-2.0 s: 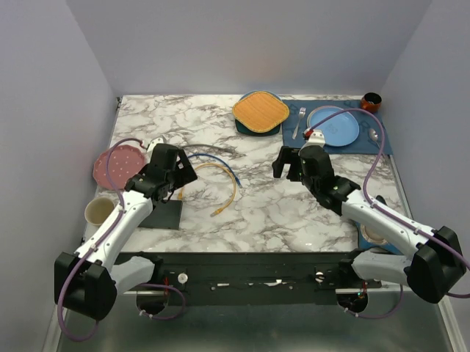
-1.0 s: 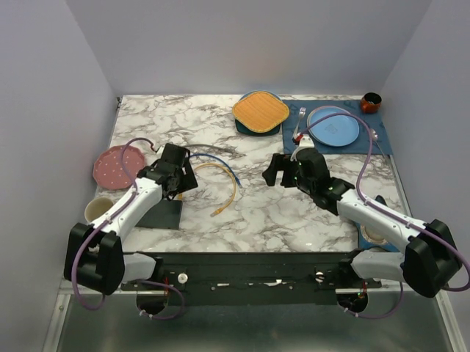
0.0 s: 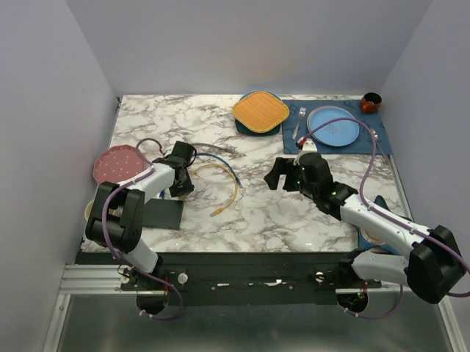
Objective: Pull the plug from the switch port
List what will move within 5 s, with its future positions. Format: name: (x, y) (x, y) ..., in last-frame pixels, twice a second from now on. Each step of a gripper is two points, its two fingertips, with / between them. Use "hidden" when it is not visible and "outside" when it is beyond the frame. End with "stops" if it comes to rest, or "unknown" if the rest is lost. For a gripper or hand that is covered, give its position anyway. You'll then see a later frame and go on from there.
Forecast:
black network switch: (160, 214) (184, 212) (202, 205) (205, 203) (205, 203) (205, 203) (206, 200) (207, 196) (204, 192) (199, 192) (196, 193)
yellow ethernet cable: (225, 169) (245, 166) (262, 165) (266, 165) (266, 165) (266, 165) (271, 179) (279, 202) (278, 217) (275, 210) (270, 217)
blue ethernet cable: (201, 154) (221, 151) (240, 147) (244, 146) (244, 146) (244, 146) (255, 154) (273, 168) (277, 179) (270, 175) (268, 183)
grey ethernet cable: (184, 147) (197, 144) (216, 138) (220, 137) (220, 137) (220, 137) (221, 134) (223, 130) stops
robot's left gripper: (181, 195)/(188, 193) (203, 194)/(203, 194) (227, 181)/(229, 181) (210, 174)/(233, 174) (188, 201)/(211, 193) (196, 214)/(196, 214) (197, 217)/(197, 217) (197, 208)/(197, 208) (187, 178)/(187, 178) (187, 180)/(196, 174) (199, 199)/(201, 198)
robot's right gripper: (266, 177)/(287, 176) (268, 176)/(289, 175) (274, 172)/(296, 173) (272, 175)/(294, 175) (247, 173)/(256, 172) (222, 179)/(222, 179) (222, 189)/(222, 189) (224, 193)/(224, 193) (212, 189)/(212, 189) (219, 145)/(219, 145) (237, 169)/(237, 169)

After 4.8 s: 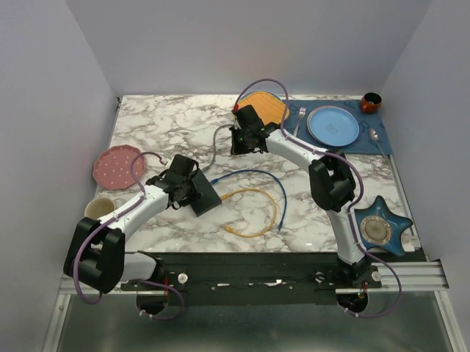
black network switch: (199, 192) (191, 195) (184, 199) (181, 202) (181, 202) (181, 202) (182, 201) (183, 189) (190, 173) (199, 162) (205, 154)
yellow ethernet cable: (275, 210) (263, 226) (250, 242) (245, 248) (245, 248) (245, 248) (241, 252) (215, 256) (182, 246) (173, 229) (176, 218)
blue ethernet cable: (270, 175) (264, 194) (258, 212) (256, 218) (256, 218) (256, 218) (257, 220) (252, 229) (227, 236) (210, 234) (211, 229)
grey ethernet cable: (222, 126) (224, 130) (225, 133) (226, 137) (229, 139) (233, 144) (239, 152) (251, 166) (261, 182) (269, 187) (275, 187)
robot's left gripper: (195, 200)/(199, 197) (202, 196)/(203, 196) (183, 189)/(185, 189) (173, 179)/(174, 179) (182, 209)/(182, 209) (185, 224)/(185, 224) (187, 226)/(187, 226) (186, 221)/(186, 221) (179, 195)/(179, 195) (183, 187)/(183, 187) (189, 171)/(189, 171)
robot's right gripper: (231, 154)/(231, 154) (240, 175)/(240, 175) (223, 193)/(223, 193) (221, 168)/(221, 168) (210, 159)/(211, 159) (210, 168)/(210, 168) (217, 176)/(217, 176) (225, 185)/(225, 185) (220, 190)/(220, 190) (228, 177)/(235, 175) (262, 169)/(271, 168)

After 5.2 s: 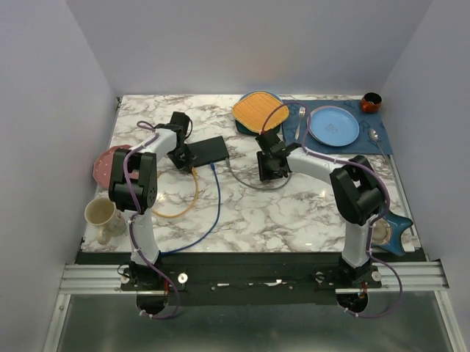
black network switch: (206, 152) (208, 151) (209, 151) (220, 149) (220, 149) (221, 150) (225, 155) (224, 160) (224, 164) stops
yellow ethernet cable: (176, 216) (177, 215) (180, 215) (199, 216) (199, 216) (197, 216) (185, 214) (181, 213) (177, 213) stops
blue ethernet cable: (213, 227) (215, 226) (217, 224) (239, 222) (239, 222) (238, 223) (227, 233) (220, 235) (213, 236) stops
grey ethernet cable: (276, 188) (264, 212) (261, 216) (281, 210) (285, 205) (283, 208) (261, 227) (258, 236) (255, 245) stops
robot's left gripper: (190, 171)/(190, 171) (192, 171)/(192, 171) (194, 171)/(194, 171) (210, 172)/(210, 172) (188, 181)/(207, 170) (189, 198)/(204, 188) (188, 196)/(202, 186) (186, 196)/(200, 186) (182, 191)/(199, 179) (189, 163)/(189, 163) (196, 163)/(196, 163)
robot's right gripper: (262, 179)/(270, 178) (249, 202)/(257, 200) (251, 190)/(271, 187) (266, 197)/(273, 196) (273, 195)/(281, 194) (273, 196)/(275, 196) (254, 217)/(255, 217) (249, 233)/(250, 232) (241, 208)/(264, 201) (263, 173)/(263, 173) (252, 169)/(252, 169)

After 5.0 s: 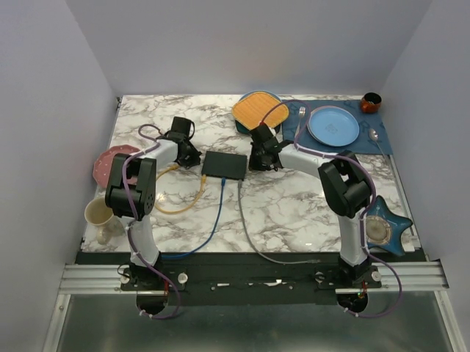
black network switch: (224, 165) (227, 167) (231, 170) stops
yellow ethernet cable: (175, 213) (180, 218) (186, 223) stops
blue ethernet cable: (211, 237) (215, 240) (219, 243) stops
robot's left gripper: (199, 163)/(199, 163) (210, 177)/(210, 177) (197, 181)/(213, 172) (194, 173)/(213, 162) (202, 165)/(218, 154) (198, 170)/(213, 159) (224, 163)/(228, 160) (231, 167)/(232, 166) (231, 167)/(232, 166) (231, 169)/(232, 168) (230, 171)/(231, 170)
robot's right gripper: (251, 169)/(251, 169) (255, 178)/(255, 178) (261, 181)/(262, 181) (265, 172)/(287, 173) (269, 170)/(291, 172) (268, 159)/(288, 163) (255, 180)/(267, 181) (252, 186)/(260, 188) (253, 186)/(258, 189) (251, 184)/(255, 187) (251, 184)/(255, 187)

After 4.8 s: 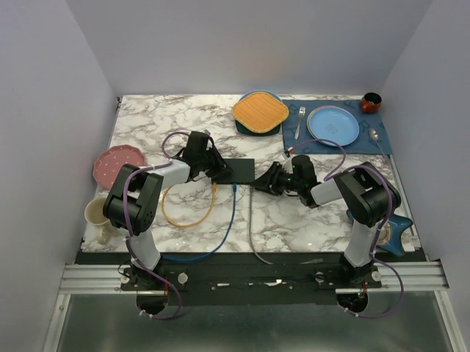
yellow ethernet cable: (188, 225) (188, 225) (188, 225) (188, 225) (188, 225) (187, 225) (185, 223) (184, 221) (183, 220) (177, 211) (174, 186)
blue ethernet cable: (221, 244) (221, 244) (221, 244) (221, 244) (221, 244) (220, 244) (220, 244) (220, 244) (220, 244) (212, 244) (198, 237)
robot's left gripper: (230, 170)/(232, 169) (230, 171)/(231, 170) (230, 171)/(231, 171) (230, 172)/(231, 171) (234, 173)/(235, 172) (244, 179)/(245, 179) (244, 182)/(245, 181) (244, 186)/(245, 186) (245, 186)/(246, 185) (243, 187)/(244, 187) (240, 182)/(241, 181)
robot's right gripper: (251, 184)/(255, 187) (251, 184)/(255, 187) (251, 183)/(254, 185) (250, 184)/(251, 185) (250, 185)/(251, 186) (248, 185)/(250, 186) (249, 186)/(250, 187) (250, 188)/(251, 188) (249, 188)/(250, 189) (246, 191)/(248, 192) (240, 214)/(240, 214)

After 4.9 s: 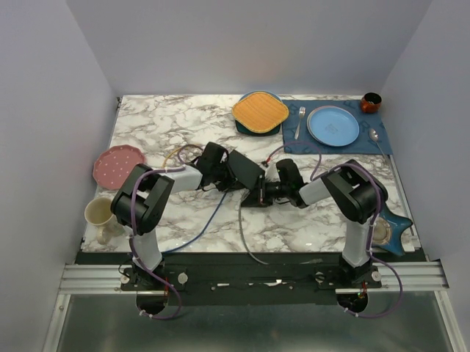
yellow ethernet cable: (173, 186) (177, 185) (178, 185) (178, 193) (181, 207) (185, 209) (197, 219) stops
blue ethernet cable: (197, 238) (200, 236) (201, 235) (204, 237) (211, 241) (216, 242) (230, 246) stops
robot's left gripper: (240, 186)/(242, 186) (235, 159)/(236, 158) (213, 160)/(214, 159) (216, 165)/(217, 164) (213, 173)/(214, 172) (212, 176)/(213, 175) (220, 180)/(221, 179) (201, 178)/(217, 165) (220, 182)/(227, 176) stops
robot's right gripper: (242, 205)/(243, 206) (243, 213)/(247, 214) (265, 194)/(265, 194) (260, 182)/(260, 182) (262, 180)/(262, 180) (265, 179)/(265, 179) (268, 172)/(268, 172) (264, 155)/(264, 155) (245, 165)/(246, 165) (243, 170)/(243, 170) (241, 170)/(241, 170)

